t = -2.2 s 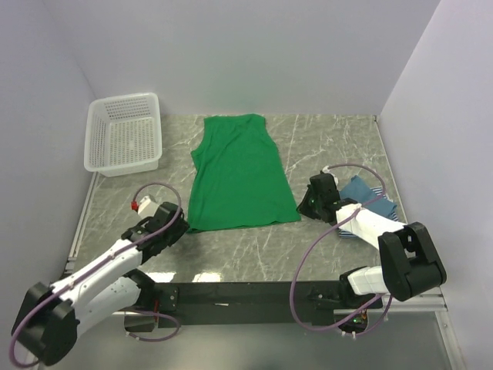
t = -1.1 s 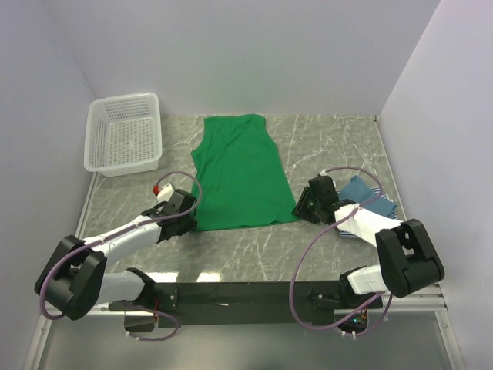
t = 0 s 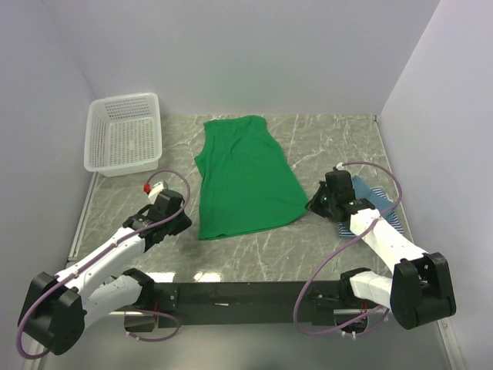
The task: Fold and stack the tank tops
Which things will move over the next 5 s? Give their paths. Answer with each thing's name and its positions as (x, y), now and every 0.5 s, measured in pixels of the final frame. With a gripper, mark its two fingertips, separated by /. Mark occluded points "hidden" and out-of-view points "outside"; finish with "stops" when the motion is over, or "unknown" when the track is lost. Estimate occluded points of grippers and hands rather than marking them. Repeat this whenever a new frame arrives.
green tank top: (245, 181) (245, 181) (247, 179) (250, 174) (251, 200) (245, 136) (242, 101) (246, 167) (248, 189) (251, 193) (251, 193)
robot's left gripper: (186, 223)/(190, 221) (196, 233)/(203, 230) (199, 234)/(201, 233) (193, 191)/(193, 191) (121, 137)/(121, 137) (180, 78)/(180, 78) (163, 72)/(163, 72) (186, 222)/(186, 222) (187, 225)/(187, 225) (183, 227)/(191, 217) (195, 171)/(200, 168)
robot's right gripper: (307, 206)/(307, 206) (307, 206)/(307, 206) (307, 208)/(307, 208) (313, 185)/(313, 185) (373, 126)/(373, 126) (313, 91)/(313, 91) (315, 92)/(315, 92) (307, 221)/(307, 221) (311, 228)/(311, 228) (313, 225)/(322, 232) (262, 223)/(272, 225)

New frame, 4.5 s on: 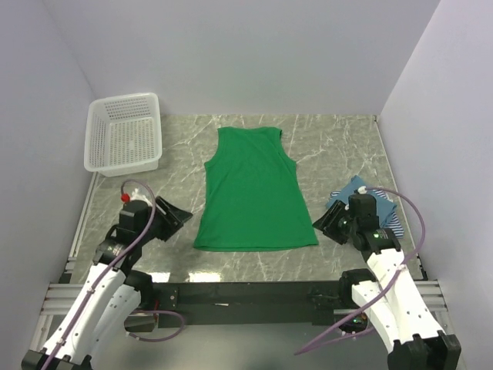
green tank top: (251, 193) (251, 193) (251, 193) (251, 193) (251, 193) (251, 193) (251, 196) (250, 201) (246, 205) stops
robot's left gripper: (182, 224)/(191, 214) (196, 169)/(201, 166) (200, 170)/(208, 168) (205, 170)/(205, 170) (205, 170)/(205, 170) (205, 170)/(205, 170) (202, 173)/(202, 173) (199, 173)/(200, 173) (194, 170)/(199, 168) (184, 186)/(189, 183) (191, 194)/(195, 191)
robot's right gripper: (313, 224)/(322, 231) (257, 223)/(267, 225) (218, 224)/(228, 224) (194, 236)/(204, 234) (188, 241)/(197, 239) (197, 242)/(197, 242) (214, 260)/(214, 260) (206, 263)/(206, 263) (198, 265)/(198, 265) (201, 268)/(201, 268) (202, 268)/(202, 268)

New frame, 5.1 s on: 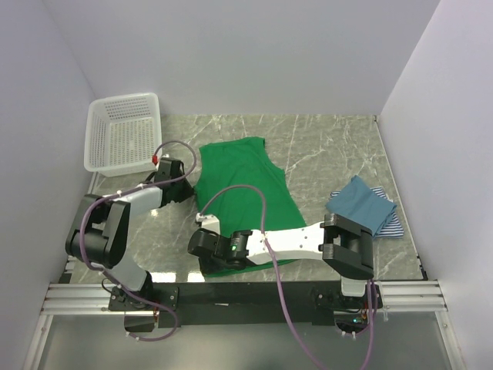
robot's left gripper: (192, 194)/(195, 192) (191, 189)/(195, 186) (197, 187)/(197, 187) (186, 187)/(186, 187) (187, 179)/(187, 179) (212, 172)/(212, 172) (221, 176)/(222, 176) (221, 177)/(227, 175) (224, 163)/(234, 159) (233, 211)/(239, 209) (226, 241)/(230, 240)
robot's right gripper: (202, 268)/(202, 268) (203, 268)/(203, 268) (204, 269)/(204, 269) (194, 268)/(194, 268) (211, 258)/(211, 258) (231, 257)/(231, 257) (240, 261)/(240, 261) (242, 262)/(242, 262) (262, 224)/(273, 226) (284, 176)/(294, 180) (271, 176)/(279, 178)

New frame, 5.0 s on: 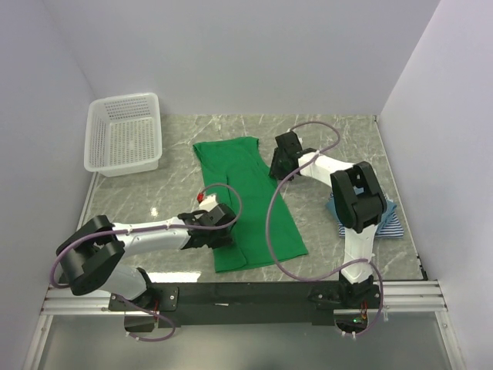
green tank top: (250, 207) (247, 205) (244, 203) (245, 203) (245, 203) (245, 203) (246, 204) (246, 203) (243, 200) stops
robot's left gripper: (226, 241)/(230, 240) (214, 231)/(217, 230) (200, 228)/(207, 227) (223, 220)/(234, 220) (271, 254)/(283, 258) (274, 266)/(278, 267) (273, 272)/(273, 272) (261, 267)/(261, 267) (237, 260)/(237, 260) (218, 257)/(218, 257) (219, 261)/(219, 261)
robot's right gripper: (271, 176)/(279, 178) (278, 177)/(278, 177) (291, 187)/(291, 187) (288, 184)/(293, 187) (288, 186)/(288, 186) (288, 185)/(288, 185) (294, 188)/(294, 188) (290, 184)/(290, 184) (263, 171)/(263, 171) (251, 173)/(251, 173) (251, 175)/(253, 176)

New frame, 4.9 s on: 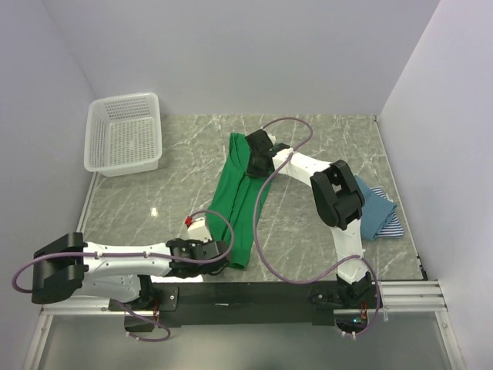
green tank top: (241, 200) (241, 200) (241, 200) (241, 200) (241, 201) (242, 204) (243, 210) stops
robot's left gripper: (219, 261)/(219, 261) (217, 258)/(225, 256) (232, 247)/(236, 246) (244, 251)/(244, 251) (243, 258)/(243, 258) (246, 261)/(246, 261) (258, 265)/(260, 265) (234, 181)/(242, 176) (192, 197)/(199, 192) (203, 252)/(214, 246) (196, 267)/(209, 259)
robot's right gripper: (251, 176)/(251, 176) (246, 167)/(256, 169) (287, 155)/(287, 155) (284, 165)/(284, 165) (276, 149)/(276, 149) (275, 154)/(275, 154) (277, 149)/(277, 149) (282, 144)/(286, 147) (264, 204)/(269, 206) (259, 264)/(269, 266) (262, 276)/(272, 280)

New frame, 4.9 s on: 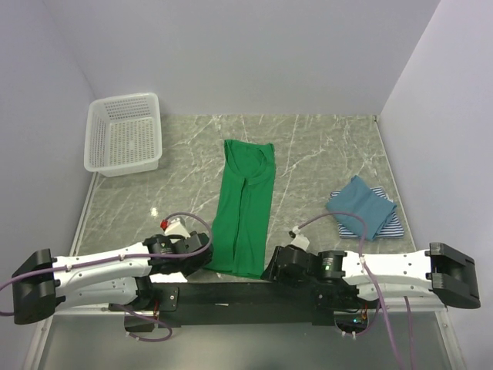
green tank top: (243, 210) (244, 210) (244, 210) (244, 211) (244, 216) (244, 203) (244, 193) (244, 190) (244, 189) (245, 193) (245, 209)
robot's left gripper: (197, 266)/(209, 258) (198, 267)/(210, 260) (205, 265)/(211, 261) (212, 269)/(212, 269) (218, 266)/(218, 266) (216, 233)/(216, 233) (222, 190)/(222, 190) (213, 176)/(223, 171) (231, 204)/(233, 203) (232, 223)/(233, 223) (232, 254)/(235, 253)
robot's right gripper: (262, 276)/(272, 280) (260, 272)/(267, 277) (259, 275)/(262, 276) (267, 275)/(267, 275) (259, 275)/(259, 275) (261, 243)/(261, 243) (263, 201)/(263, 201) (262, 179)/(273, 182) (257, 205)/(266, 207) (260, 221)/(265, 222) (274, 249)/(281, 250)

